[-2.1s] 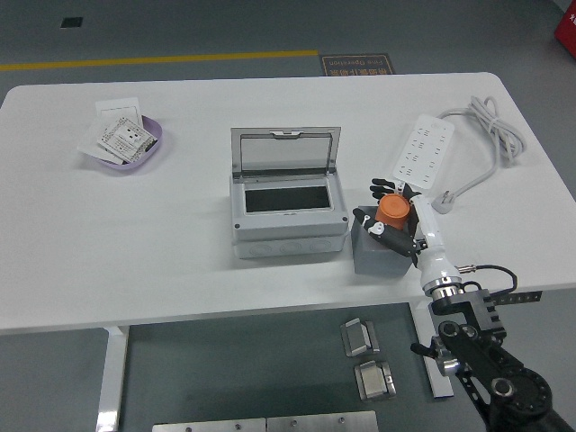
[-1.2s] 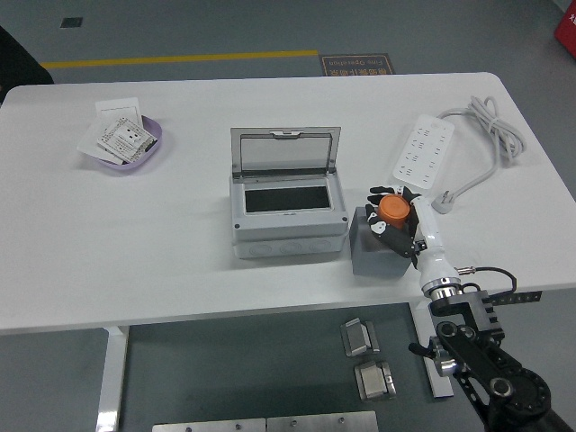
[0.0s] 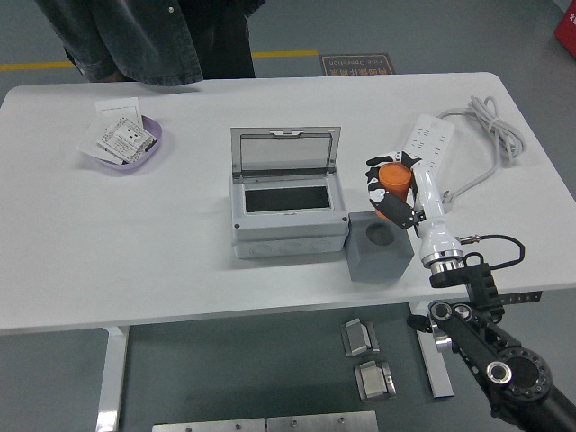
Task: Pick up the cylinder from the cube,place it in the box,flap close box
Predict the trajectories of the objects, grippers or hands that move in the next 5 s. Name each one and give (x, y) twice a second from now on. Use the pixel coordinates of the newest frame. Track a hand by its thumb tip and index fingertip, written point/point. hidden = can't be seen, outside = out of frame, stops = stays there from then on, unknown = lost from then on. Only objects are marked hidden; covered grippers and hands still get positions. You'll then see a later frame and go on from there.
orange cylinder: (392, 190) (341, 159) (284, 170) (275, 182) (287, 179) (293, 188) (289, 198) (280, 199) stops
white and black robot hand: (371, 178)/(366, 163) (311, 158)/(303, 142) (259, 176)/(252, 151) (249, 187)/(246, 162) (265, 187)/(255, 164) (264, 196)/(258, 165) (256, 207)/(257, 167) (265, 200)/(270, 159) (260, 153)/(269, 109) (254, 136)/(264, 94) (258, 153)/(270, 116)
human hand on the left: (135, 79)/(131, 90) outside (181, 26)/(182, 34) (180, 41)/(187, 48) (174, 46)/(186, 55) (171, 49)/(184, 58) stops
human hand on the right: outside outside (272, 129)/(278, 144) (275, 131)/(278, 151) (274, 127)/(277, 155) (273, 127)/(276, 157) stops

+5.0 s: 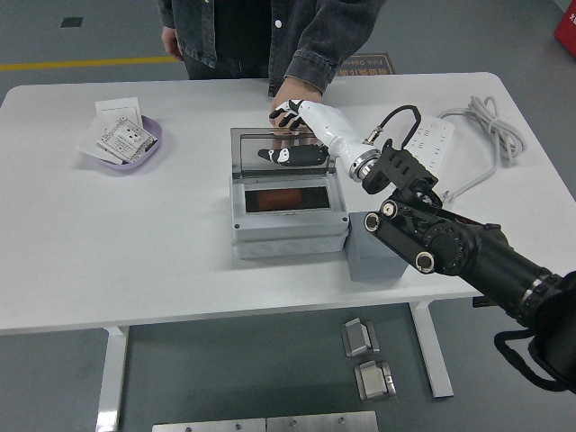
transparent box lid: (285, 151) (285, 159) (286, 174) (285, 192) stops
white and black robot hand: (258, 153)/(270, 116) (261, 175)/(268, 135) (265, 203)/(269, 159) (267, 214)/(272, 172) (280, 210)/(288, 168) (329, 180)/(342, 142) (386, 145)/(401, 114) (431, 128)/(441, 104) (449, 135)/(458, 117) (452, 138)/(462, 123) (450, 138)/(460, 124)
human hand on the right: (272, 125)/(276, 161) (272, 123)/(275, 161) (271, 124)/(275, 158) (266, 130)/(275, 163) (202, 86)/(219, 97) (65, 79)/(79, 76) outside outside outside outside outside

